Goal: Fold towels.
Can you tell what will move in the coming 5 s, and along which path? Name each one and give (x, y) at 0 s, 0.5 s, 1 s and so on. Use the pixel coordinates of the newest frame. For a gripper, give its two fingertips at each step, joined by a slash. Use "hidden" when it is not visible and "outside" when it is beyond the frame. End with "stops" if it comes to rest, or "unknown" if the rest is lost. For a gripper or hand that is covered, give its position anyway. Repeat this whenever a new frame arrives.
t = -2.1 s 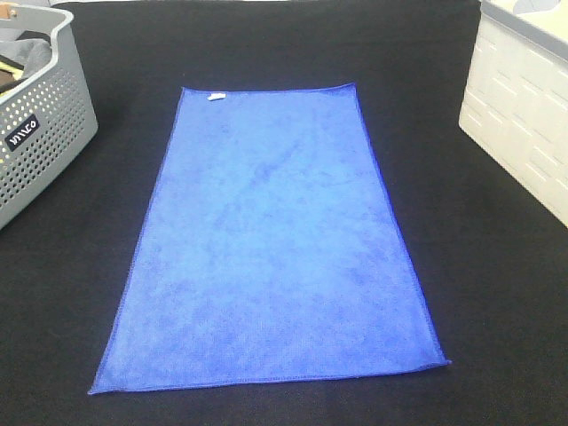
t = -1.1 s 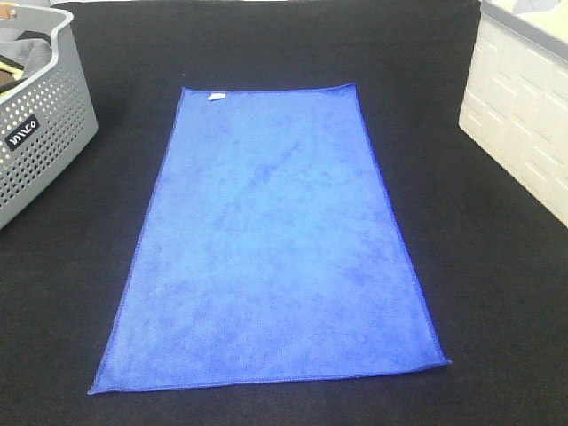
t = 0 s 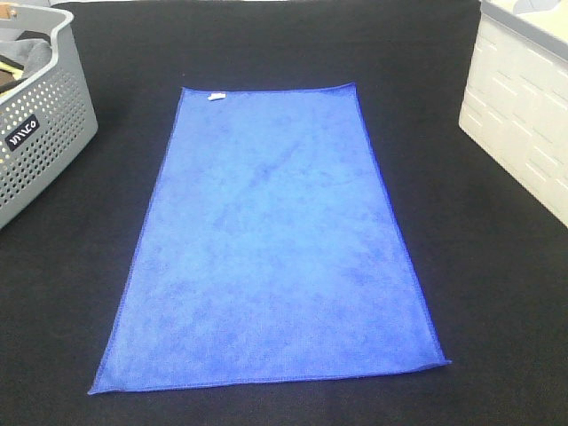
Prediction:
left gripper: outside outside outside outside outside outside outside outside (109, 306)/(58, 346) (128, 302)/(78, 335) (155, 312)/(111, 336)
right gripper: outside outside outside outside outside outside outside outside (430, 270)/(491, 302) (419, 293)/(479, 323) (390, 301)/(441, 326)

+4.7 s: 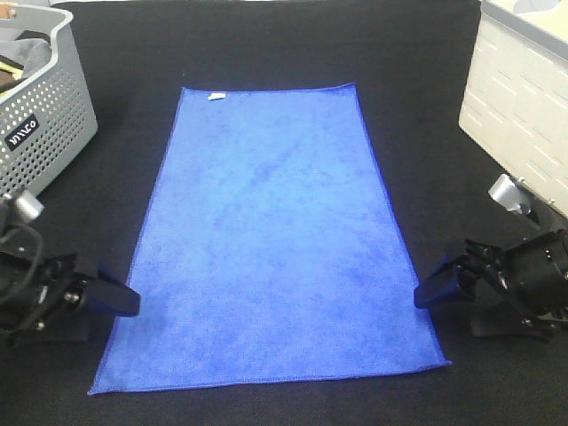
blue towel: (271, 246) (271, 246) (271, 246) (270, 270) (270, 259) (269, 227) (269, 195) (270, 172) stops
left gripper: (139, 306)/(89, 337) (163, 314)/(122, 336) (155, 328)/(143, 338) (120, 355)/(117, 363) (121, 312)/(118, 320) (143, 232)/(140, 238) (166, 151)/(162, 157) (187, 93)/(184, 97) (193, 100)/(180, 105) (205, 116)/(160, 119) (182, 159)/(130, 164)
right gripper: (414, 299)/(472, 328) (379, 302)/(426, 324) (386, 317)/(401, 327) (422, 353)/(426, 362) (422, 310)/(426, 317) (402, 223)/(406, 229) (382, 136)/(386, 141) (366, 102)/(370, 106) (356, 116)/(369, 122) (347, 118)/(385, 133) (366, 144)/(407, 163)

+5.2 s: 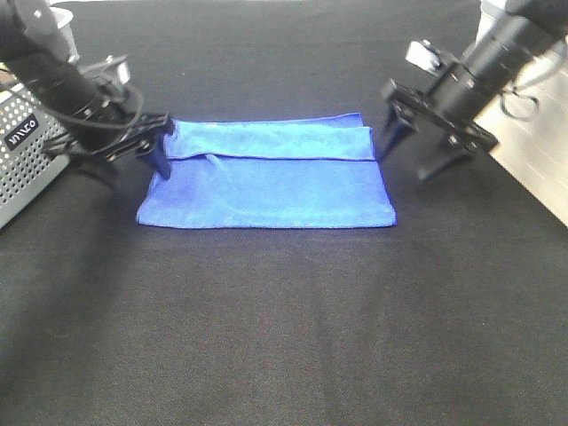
blue towel: (268, 174) (268, 174) (268, 174) (270, 174) (266, 202) (262, 233) (262, 202) (264, 192) stops
left gripper: (168, 178)/(115, 187) (166, 198)/(120, 210) (178, 201)/(144, 207) (172, 213)/(164, 212) (142, 244)/(137, 244) (117, 280)/(112, 280) (138, 205)/(133, 207) (155, 178)/(139, 181) (166, 178)/(115, 189) (176, 182)/(116, 199) (170, 190)/(145, 198)
right gripper: (378, 159)/(420, 178) (376, 180)/(417, 198) (354, 191)/(390, 202) (366, 202)/(373, 204) (389, 227)/(394, 228) (402, 268)/(408, 269) (390, 194)/(395, 196) (376, 169)/(390, 174) (368, 167)/(405, 183) (365, 166)/(413, 186) (366, 165)/(414, 185)

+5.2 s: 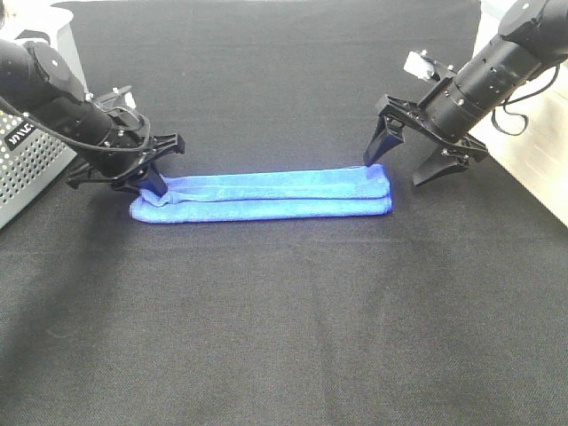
blue towel: (264, 195) (220, 183) (245, 181) (276, 188) (277, 190) stops
left gripper: (165, 193)/(158, 194) (132, 143)/(126, 145) (209, 116)/(202, 120) (294, 137)/(282, 142) (321, 87)/(282, 108) (269, 62)/(221, 86) (221, 79)/(175, 95) (219, 83)/(173, 99) (208, 50)/(159, 63) (129, 17)/(83, 23) (46, 35)/(7, 35)
right gripper: (366, 165)/(414, 185) (366, 167)/(414, 187) (366, 176)/(414, 198) (361, 172)/(411, 197) (340, 130)/(389, 164) (265, 110)/(304, 150) (246, 141)/(281, 181) (287, 146)/(320, 183) (328, 129)/(370, 155) (407, 74)/(467, 94) (463, 38)/(535, 53)

